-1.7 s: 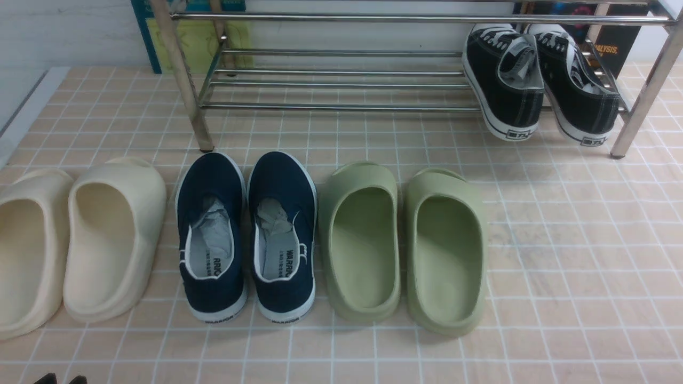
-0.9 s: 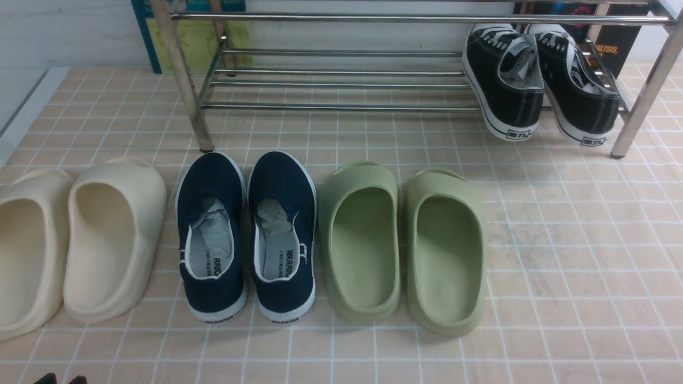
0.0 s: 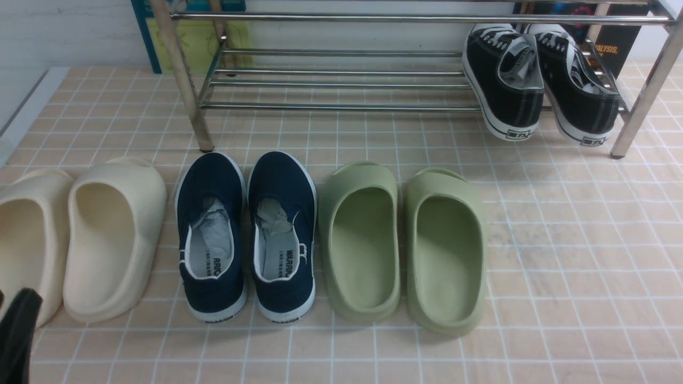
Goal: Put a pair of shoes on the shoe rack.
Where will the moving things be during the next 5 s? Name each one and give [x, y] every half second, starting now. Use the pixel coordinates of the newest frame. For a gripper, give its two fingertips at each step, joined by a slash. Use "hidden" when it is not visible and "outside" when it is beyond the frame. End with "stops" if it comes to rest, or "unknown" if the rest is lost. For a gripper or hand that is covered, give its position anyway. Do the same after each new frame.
navy canvas shoe: [212, 237] [212, 237] [212, 237] [212, 237] [212, 237] [212, 237] [211, 230] [219, 187] [247, 127] [263, 64] [263, 56]
robot's left gripper: [12, 289]/[48, 296] outside [47, 203]/[76, 202] [148, 232]/[170, 228] [182, 243]/[212, 242] [192, 244]/[227, 238] [203, 244]/[208, 243] [193, 179]/[198, 179] [230, 107]/[234, 106] [255, 56]/[259, 55] [259, 42]/[262, 41]

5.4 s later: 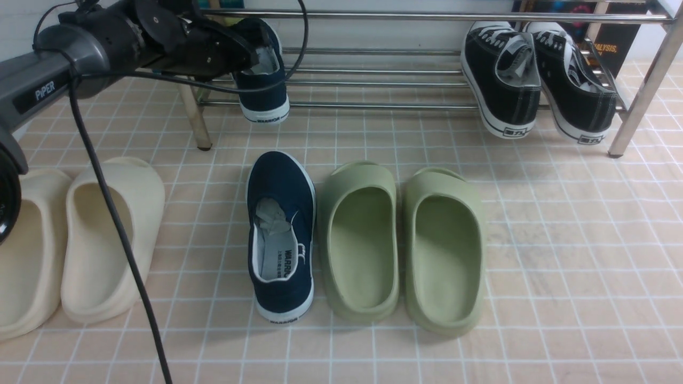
navy canvas shoe: [282, 237] [282, 237] [282, 237] [282, 237] [282, 237] [282, 237] [282, 237] [287, 219] [299, 175] [311, 131] [317, 107]
robot's left gripper: [252, 49]/[274, 43] [255, 57]/[270, 57] [292, 88]/[292, 88] [252, 85]/[253, 85] [237, 101]/[239, 101] [191, 77]/[197, 78] [232, 232]/[252, 229] [260, 248]/[294, 249] [263, 217]/[266, 218] [292, 106]/[294, 106] [320, 78]/[322, 77]

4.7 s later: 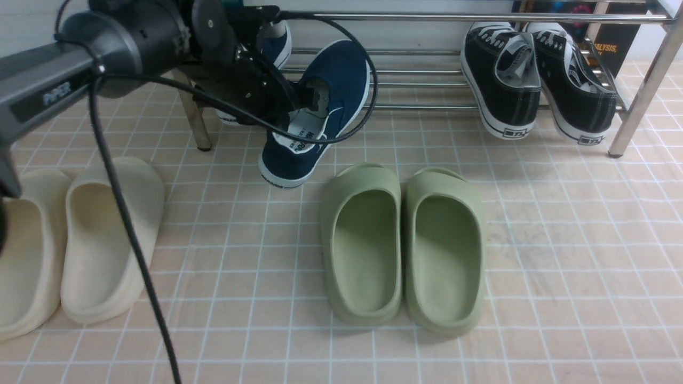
navy canvas shoe: [316, 113] [318, 103] [320, 92] [322, 82] [313, 68] [306, 57] [304, 62] [303, 65] [305, 64] stops
robot's left gripper: [306, 107]/[308, 107] [319, 75]/[322, 75] [308, 62]/[332, 59] [312, 86]/[330, 83] [318, 75]/[321, 74] [303, 57]/[305, 56] [290, 49]/[315, 39] [270, 19]/[273, 19] [284, 97]/[284, 97] [306, 94]/[307, 94] [274, 54]/[275, 54]

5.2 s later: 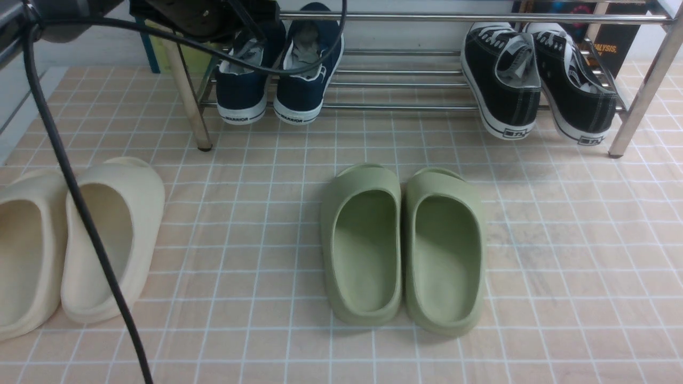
navy canvas shoe: [250, 70] [250, 70] [250, 70] [250, 70] [250, 70] [250, 70] [250, 70] [250, 70] [251, 70] [264, 71] [264, 71]
robot's left gripper: [259, 22]/[261, 22] [298, 98]/[299, 98] [321, 86]/[323, 86] [302, 59]/[305, 60] [344, 60]/[347, 60] [330, 73]/[332, 73] [295, 17]/[298, 17] [206, 57]/[210, 57] [242, 95]/[245, 95] [273, 93]/[276, 93] [221, 1]/[224, 1]

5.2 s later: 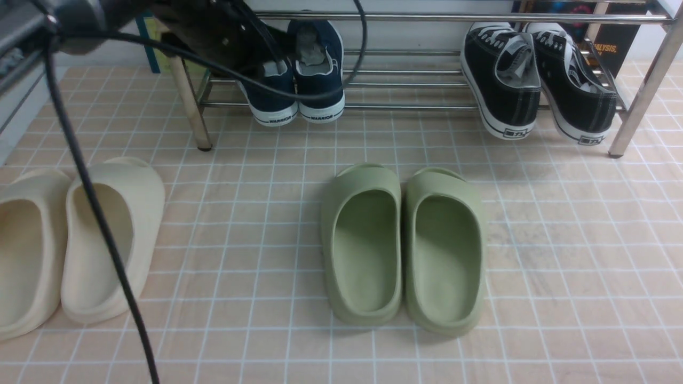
robot's left gripper: [284, 63]/[286, 63] [284, 85]/[286, 85] [259, 67]/[261, 67] outside outside [111, 194]/[117, 197] [122, 294]/[128, 297] [62, 347]/[70, 348] [57, 371]/[64, 372] [60, 372]/[61, 372] [63, 372]/[65, 372]

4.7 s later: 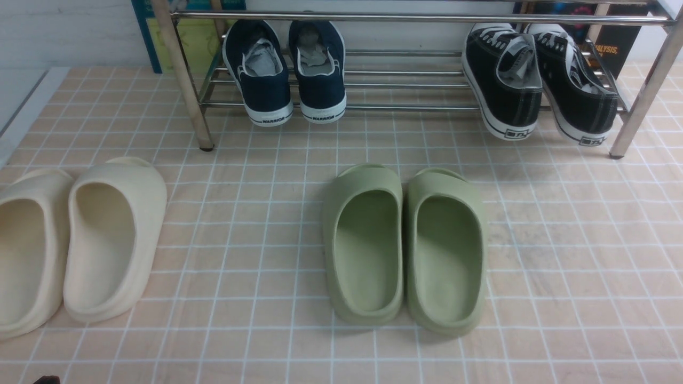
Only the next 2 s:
robot's left gripper: [60, 372]/[61, 372] [76, 374]/[77, 374] stops

